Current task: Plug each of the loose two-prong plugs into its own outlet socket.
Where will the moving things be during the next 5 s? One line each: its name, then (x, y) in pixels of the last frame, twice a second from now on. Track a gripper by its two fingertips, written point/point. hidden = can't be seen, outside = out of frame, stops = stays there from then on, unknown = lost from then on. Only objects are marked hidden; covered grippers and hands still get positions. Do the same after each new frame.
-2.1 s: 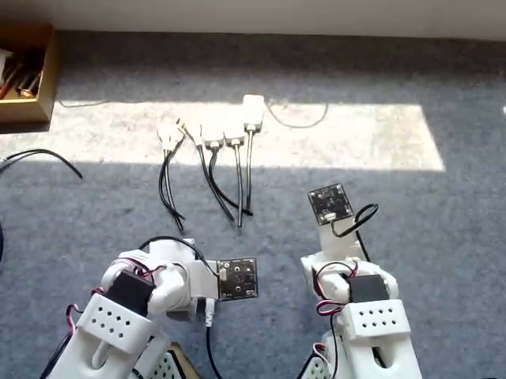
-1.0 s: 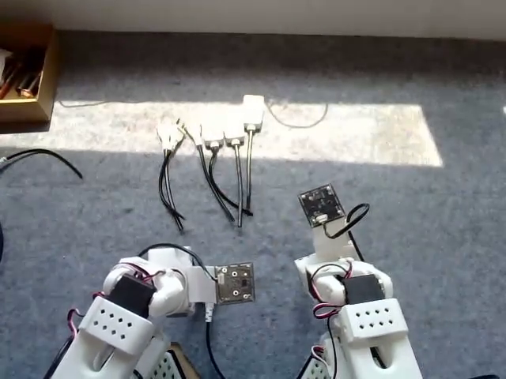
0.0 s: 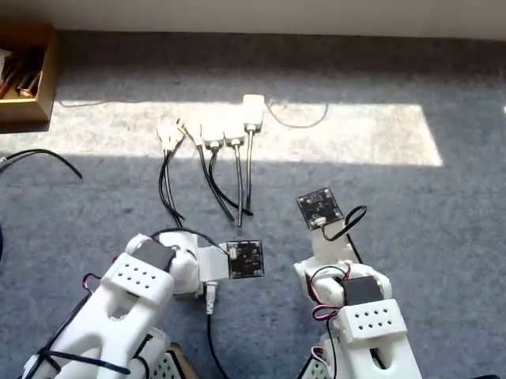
white two-prong plug with black cord: (210, 313) (200, 278) (79, 232) (5, 207) (3, 213) stops
white outlet socket with black cord: (236, 144) (236, 144) (236, 144) (236, 144) (236, 144) (236, 144) (236, 144) (231, 140) (226, 133) (232, 131) (235, 130)
white two-prong plug with black cord: (202, 156) (202, 156) (202, 156) (202, 156) (202, 156) (202, 156) (202, 156) (199, 156) (194, 156) (191, 158) (191, 160)
left gripper: (190, 294)/(188, 268) (172, 259)/(164, 237) outside outside outside outside (231, 125)/(194, 117) (228, 137)/(198, 129) (218, 136)/(193, 129) (230, 144)/(200, 133) (226, 139)/(200, 130)

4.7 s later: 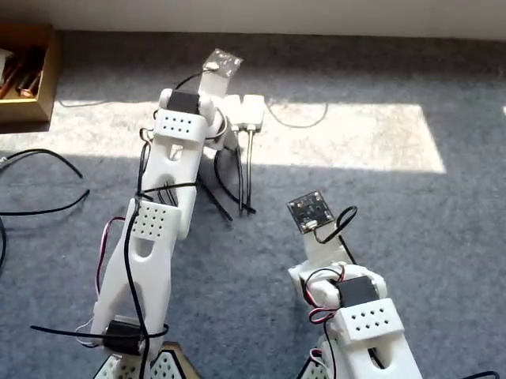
white outlet socket with black cord: (217, 144) (214, 140) (207, 141) (196, 122) (187, 127) (189, 221) (195, 294) stops
left gripper: (236, 147)/(202, 134) (219, 134)/(198, 127) (218, 134)/(197, 129) (204, 126)/(183, 119) (188, 140)/(172, 127) (179, 237)/(176, 212) (181, 304)/(181, 277) (167, 274)/(157, 247) (159, 230)/(136, 201) (176, 286)/(178, 243) (183, 304)/(186, 273)

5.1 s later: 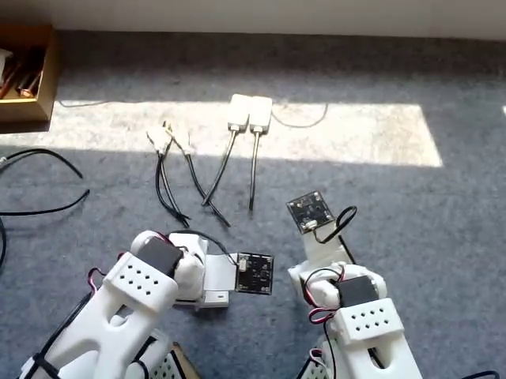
white outlet socket with black cord: (195, 295) (197, 280) (200, 266) stops
white two-prong plug with black cord: (162, 158) (162, 158) (162, 158) (162, 158) (162, 158) (162, 158) (185, 169) (214, 183) (240, 199) (254, 220) (268, 241)
left gripper: (185, 307)/(188, 280) (189, 294)/(191, 267) (194, 281)/(195, 254) (189, 244)/(183, 222) (182, 201)/(168, 184) (175, 158)/(153, 147) (202, 160)/(183, 150) (237, 174)/(224, 164) (257, 185)/(246, 175) (217, 183)/(197, 172) (176, 182)/(148, 169)
right gripper: (305, 289)/(316, 284) (305, 289)/(316, 284) (305, 289)/(316, 284) (305, 289)/(316, 284) (305, 289)/(316, 284) (305, 289)/(316, 284) (320, 289)/(331, 286) (338, 289)/(350, 288) (349, 289)/(361, 288) (333, 287)/(345, 284) (316, 286)/(329, 280)

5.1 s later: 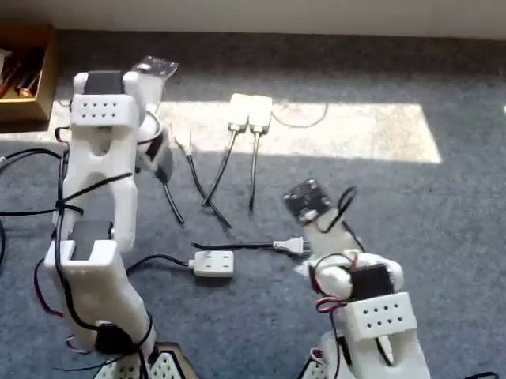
white two-prong plug with black cord: (270, 246) (270, 246) (270, 246) (269, 242) (266, 235) (257, 199) (247, 162) (233, 146) (218, 191) (224, 193) (223, 195)
left gripper: (168, 182)/(138, 169) (112, 226)/(79, 213) (99, 244)/(65, 230) (99, 244)/(63, 229) (99, 244)/(63, 229) (130, 236)/(83, 215) (161, 228)/(103, 201) (191, 221)/(125, 191) (214, 226)/(150, 198) (231, 242)/(174, 207) (238, 246)/(188, 207)
right gripper: (313, 286)/(326, 279) (276, 272)/(283, 245) (273, 258)/(275, 230) (278, 253)/(281, 232) (280, 246)/(283, 234) (266, 217)/(274, 208) (253, 188)/(264, 182) (237, 177)/(252, 174) (220, 214)/(237, 208) (221, 209)/(243, 202) (219, 208)/(240, 200)

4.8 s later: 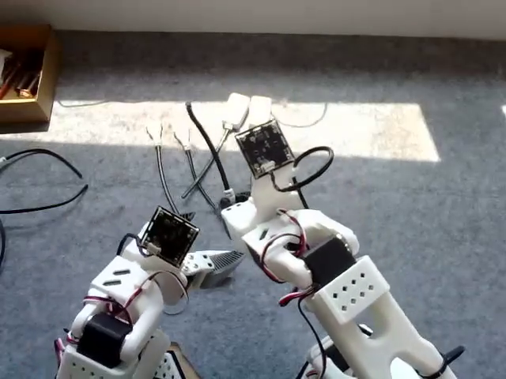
white two-prong plug with black cord: (227, 189) (217, 205) (233, 201) (228, 211) (222, 220) (202, 226) (181, 232) (181, 232) (181, 232) (192, 231) (244, 226)
left gripper: (244, 254)/(195, 213) (229, 235)/(179, 197) (229, 231)/(174, 201) (228, 232)/(175, 198) (225, 231)/(174, 195) (193, 206)/(133, 181) (162, 182)/(93, 167) (174, 195)/(125, 183) (186, 209)/(157, 199) (206, 221)/(194, 212) (260, 223)/(254, 213)
right gripper: (223, 204)/(246, 197) (212, 213)/(232, 205) (229, 217)/(246, 210) (225, 229)/(241, 220) (224, 239)/(240, 228) (256, 242)/(276, 233) (287, 245)/(311, 237) (291, 242)/(316, 237) (295, 239)/(322, 237) (303, 240)/(331, 240) (327, 254)/(352, 253)

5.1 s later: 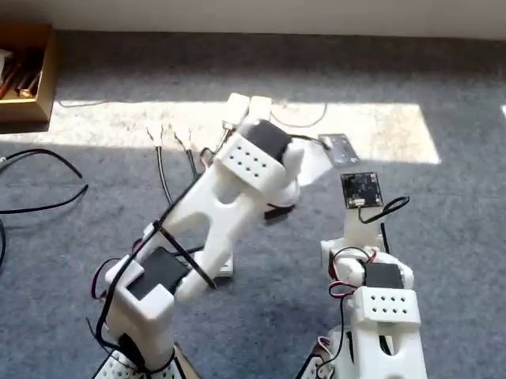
white two-prong plug with black cord: (255, 225) (290, 257) stops
left gripper: (270, 223)/(266, 213) (277, 245)/(261, 213) (201, 210)/(164, 192) stops
right gripper: (331, 257)/(356, 256) (332, 257)/(357, 256) (303, 250)/(333, 261) (286, 240)/(313, 269) (287, 244)/(313, 271) (278, 247)/(308, 271) (279, 251)/(308, 273) (286, 247)/(311, 269) (291, 244)/(313, 266) stops

